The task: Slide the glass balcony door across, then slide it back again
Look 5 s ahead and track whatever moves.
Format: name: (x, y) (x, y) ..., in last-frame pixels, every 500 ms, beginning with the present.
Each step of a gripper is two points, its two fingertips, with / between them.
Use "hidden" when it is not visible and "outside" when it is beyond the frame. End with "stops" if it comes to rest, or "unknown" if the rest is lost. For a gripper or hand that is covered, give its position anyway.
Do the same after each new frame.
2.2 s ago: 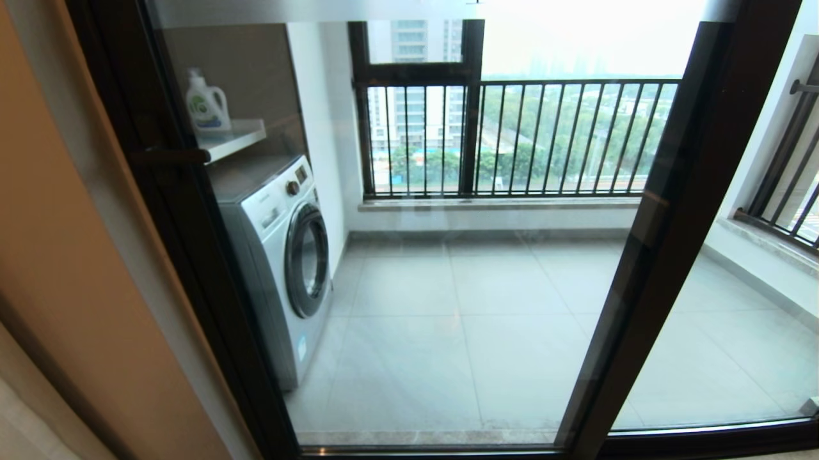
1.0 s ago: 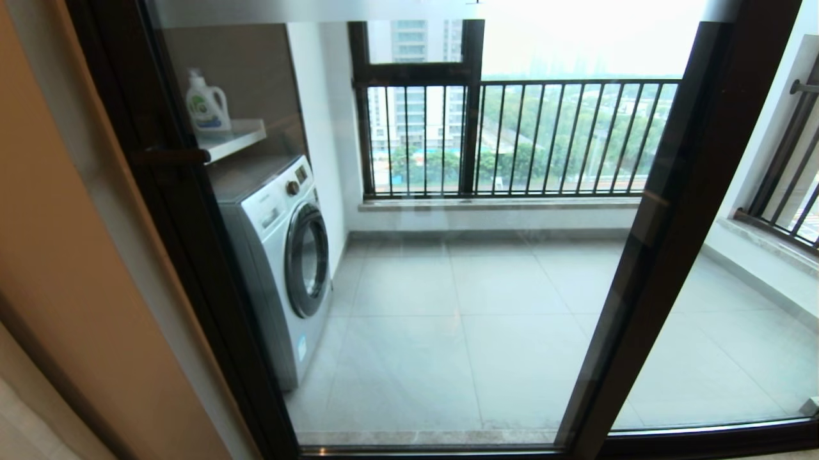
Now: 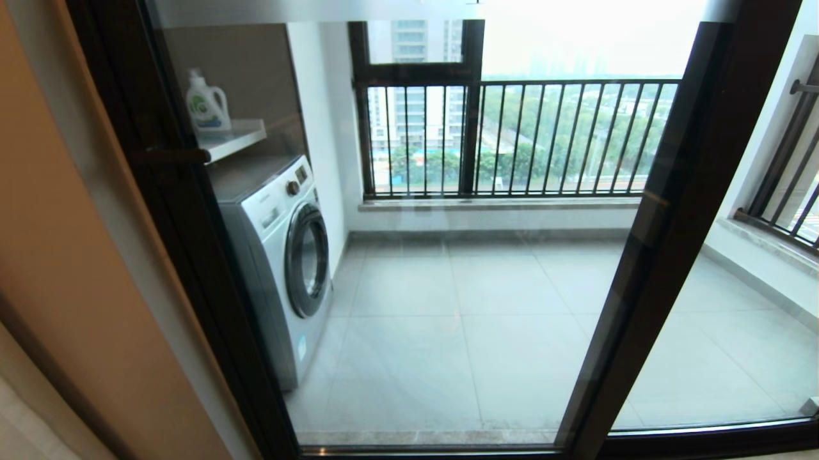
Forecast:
robot's left gripper: outside (16, 232)/(19, 232) (121, 121)/(124, 121) (175, 116)/(178, 116) (189, 132)/(191, 132) (197, 133)/(199, 133) (201, 141)/(203, 141) (205, 159)/(206, 159) (210, 177)/(212, 177) (201, 192)/(203, 192) (174, 203)/(176, 203)

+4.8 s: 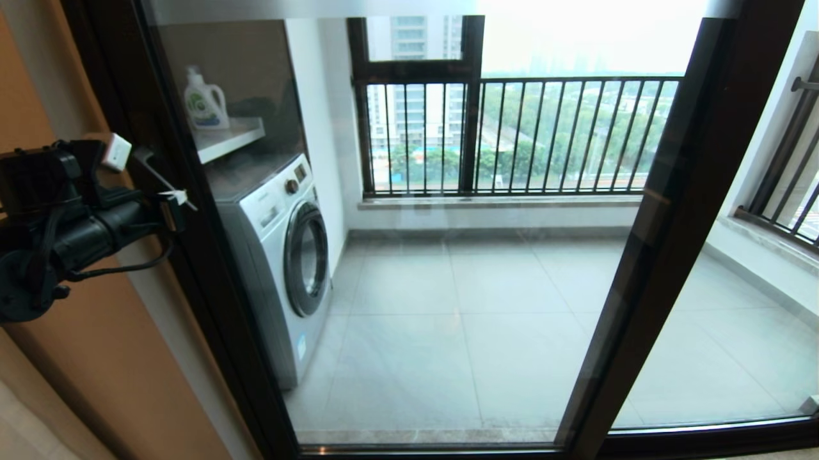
robot's left gripper: (185, 195)/(187, 195) (172, 206)/(174, 206) (163, 201)/(165, 201) (160, 168)/(162, 169) (198, 174)/(200, 174) (194, 194)/(196, 194) (186, 208)/(188, 208) (174, 207)/(176, 207) (169, 201)/(171, 201) (183, 164)/(185, 165) (125, 151)/(128, 151)

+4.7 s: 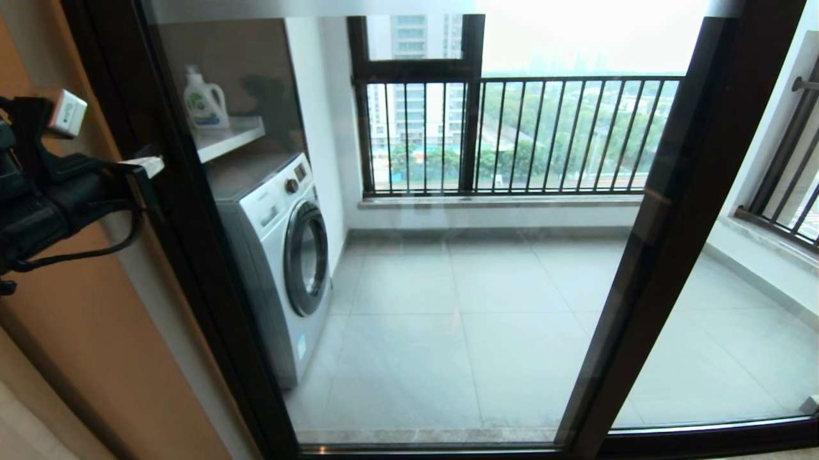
black-framed sliding glass door: (435, 207) (435, 207) (435, 207) (435, 207) (438, 207) (442, 207) (449, 207) (488, 208) (527, 210) (552, 212) (568, 214)
robot's left gripper: (166, 160)/(168, 160) (114, 152)/(116, 152) (118, 156)/(120, 156) (143, 164)/(145, 165) (165, 161)/(167, 161) (186, 157)/(188, 157) (191, 155)/(193, 155) (216, 150)/(218, 151) (252, 150)/(254, 151) (290, 144)/(292, 144) (325, 149)/(327, 149)

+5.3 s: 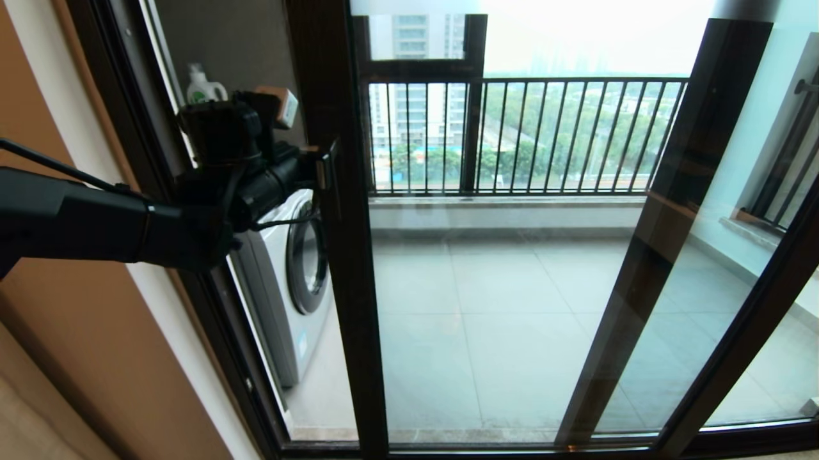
black-framed sliding glass door: (577, 215) (599, 217) (626, 220) (648, 223) (660, 225) stops
robot's left gripper: (351, 152)/(353, 152) (393, 152)/(395, 152) (421, 154)/(423, 155) (397, 165)/(399, 165) (298, 163)/(301, 164) (65, 205)/(69, 205) outside outside stops

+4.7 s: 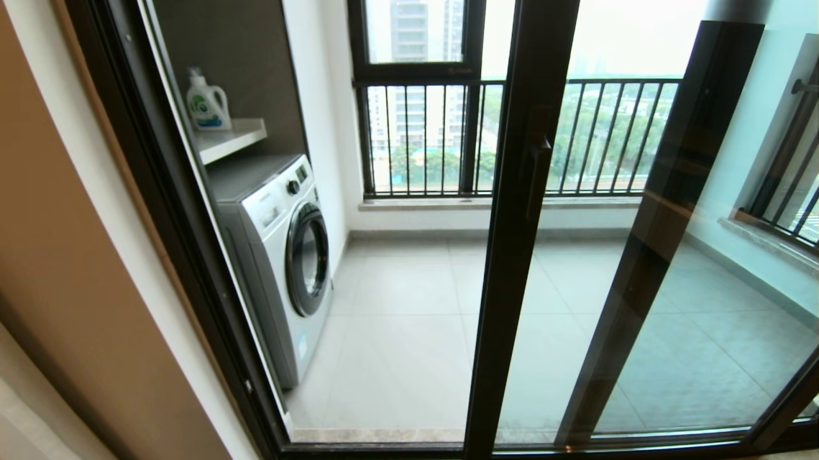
black-framed sliding glass door: (665, 226) (665, 226) (665, 226) (665, 226) (666, 226) (668, 226) (675, 228) (691, 231) (708, 234) (721, 238) (725, 239)
robot's right gripper: outside outside (750, 206)/(752, 205) (562, 148)/(564, 148) (529, 145)/(531, 145) (535, 145)/(537, 144) (562, 149)/(564, 149) (589, 149)/(591, 148) (618, 144)/(620, 144) (619, 125)/(621, 125) (630, 135)/(632, 135)

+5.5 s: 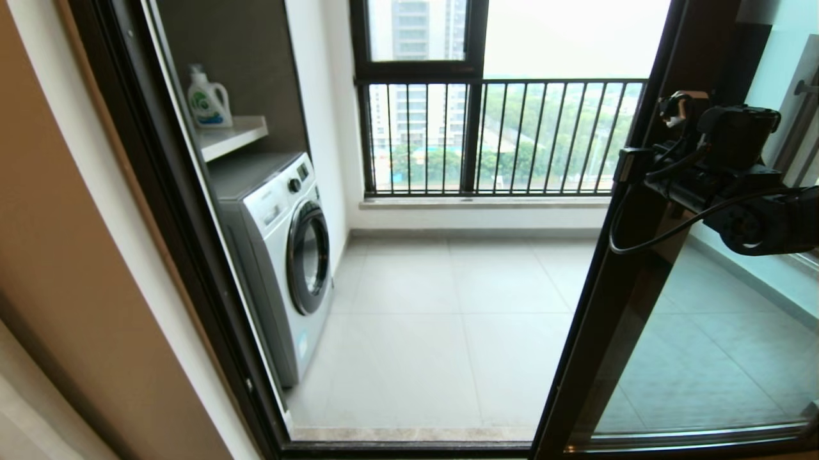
black-framed sliding glass door: (729, 240) (741, 243) stops
robot's right gripper: (655, 137)/(656, 137) (674, 139)/(676, 139) (675, 132)/(677, 132) (682, 127)/(684, 127) (749, 144)/(751, 144) outside/(526, 16) outside (817, 160)/(818, 160) (759, 159)/(761, 159) (744, 160)/(745, 160) (721, 151)/(723, 151)

